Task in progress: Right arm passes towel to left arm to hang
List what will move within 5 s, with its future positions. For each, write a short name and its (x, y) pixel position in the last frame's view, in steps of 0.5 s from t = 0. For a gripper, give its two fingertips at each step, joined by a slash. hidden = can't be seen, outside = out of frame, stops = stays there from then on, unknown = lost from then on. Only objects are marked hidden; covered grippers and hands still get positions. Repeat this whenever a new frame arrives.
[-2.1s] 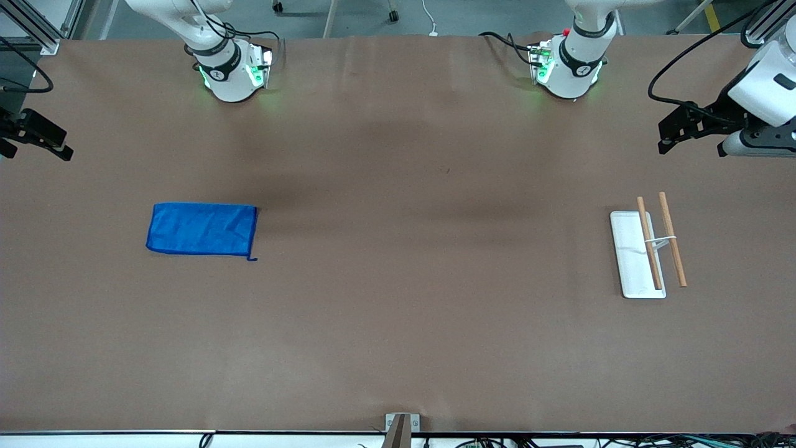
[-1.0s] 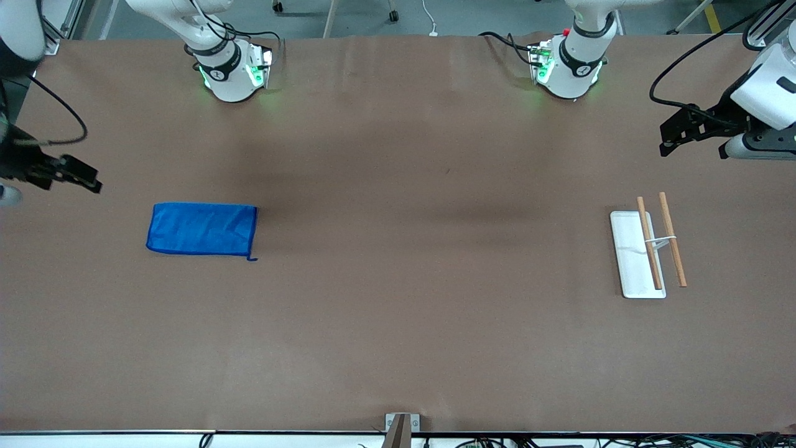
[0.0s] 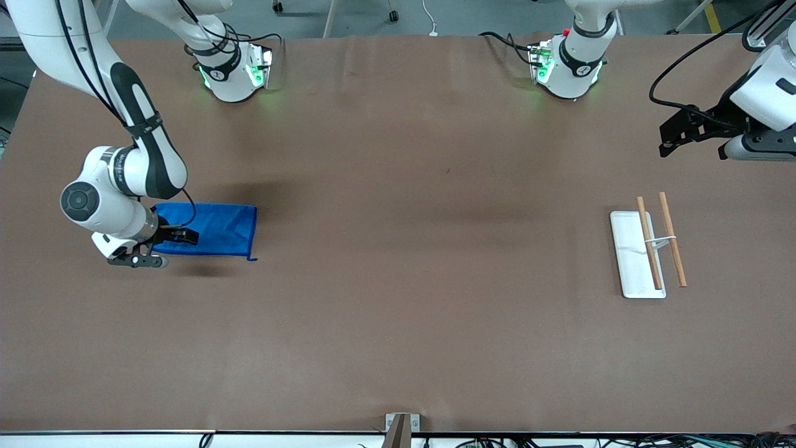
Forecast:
blue towel: (203, 229) (203, 229) (201, 231) (200, 234) (197, 237) (184, 247) (247, 254) (330, 242) (393, 211) (436, 167) (474, 130)
robot's left gripper: (663, 153)/(717, 156) (662, 153)/(716, 156) (662, 154)/(716, 156) (662, 154)/(716, 156) (662, 154)/(716, 156) (662, 154)/(715, 157) (603, 154)/(646, 165) (545, 149)/(564, 174) (517, 174)/(510, 202) (479, 176)/(465, 199) (485, 168)/(466, 185)
robot's right gripper: (161, 239)/(192, 241) (171, 230)/(199, 232) (180, 228)/(200, 229) (192, 230)/(193, 230) (176, 235)/(178, 235) (168, 241)/(170, 241) (232, 245)/(234, 245) (318, 236)/(320, 236) (386, 197)/(387, 196) (444, 145)/(445, 144) (477, 110)/(478, 109)

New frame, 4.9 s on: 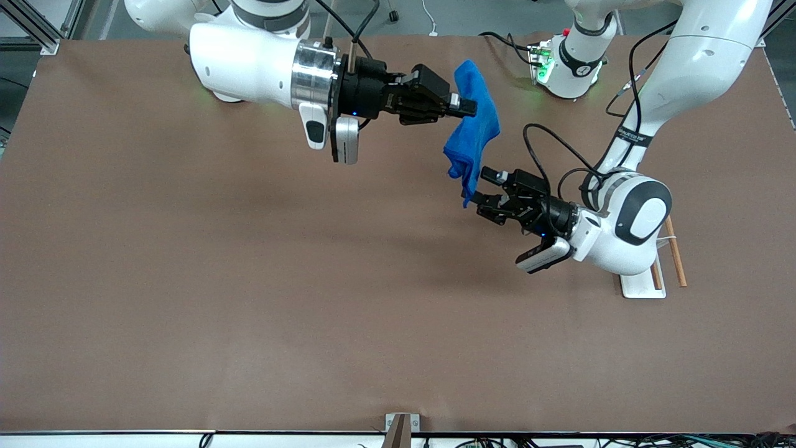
blue towel: (473, 128) (486, 143) (495, 150) (495, 151) (507, 181) (511, 201) (529, 211) (562, 227) (595, 238) (631, 238) (648, 239)
robot's left gripper: (482, 170)/(464, 188) (501, 157)/(482, 172) (507, 160)/(495, 169) (503, 164)/(502, 165) (506, 166)/(505, 167) (521, 180)/(521, 180) (532, 200)/(532, 200) (569, 214)/(570, 214) (615, 222)/(616, 222) (656, 222)/(657, 222) (681, 223)/(682, 223)
robot's right gripper: (475, 111)/(476, 110) (487, 123)/(488, 122) (492, 132)/(493, 131) (491, 134)/(492, 133) (474, 154)/(485, 144) (396, 224)/(406, 218) (351, 258)/(363, 256) (312, 275)/(332, 275) (230, 291)/(253, 294) (128, 257)/(162, 259) (58, 191)/(104, 193)

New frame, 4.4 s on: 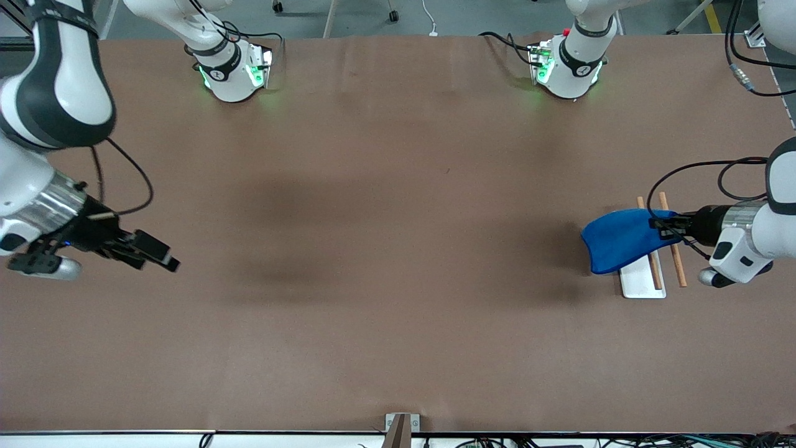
blue towel: (628, 238) (646, 239) (657, 241) (666, 243) (667, 243) (668, 243) (647, 243) stops
robot's left gripper: (651, 223)/(652, 222) (676, 222)/(677, 222) (701, 229)/(702, 229) (717, 225)/(718, 225) (723, 230)/(724, 230) (720, 236)/(730, 238) (722, 235)/(759, 243) (753, 239)/outside (765, 232)/outside (733, 209)/(790, 214) (684, 181)/(741, 187)
robot's right gripper: (143, 265)/(175, 267) (65, 200)/(109, 202) (35, 153)/(83, 157) (34, 156)/(82, 160) (35, 158)/(85, 162) stops

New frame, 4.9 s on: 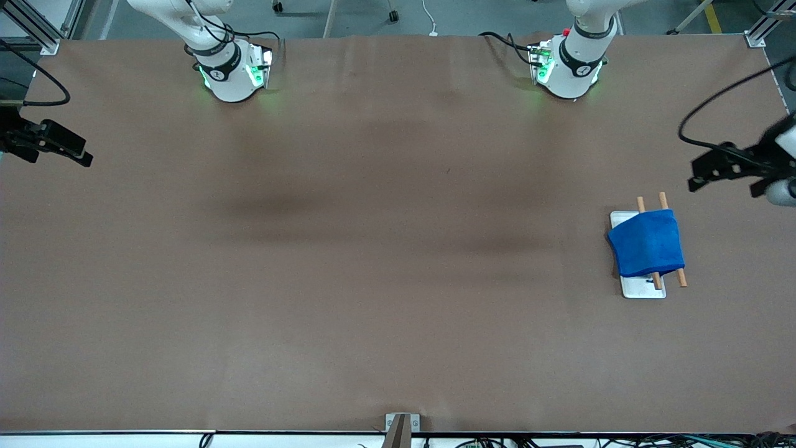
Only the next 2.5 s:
robot's left gripper: (693, 187)/(750, 193) (660, 142)/(713, 146) (645, 135)/(698, 137) (656, 133)/(710, 135) (659, 137)/(714, 140) unknown

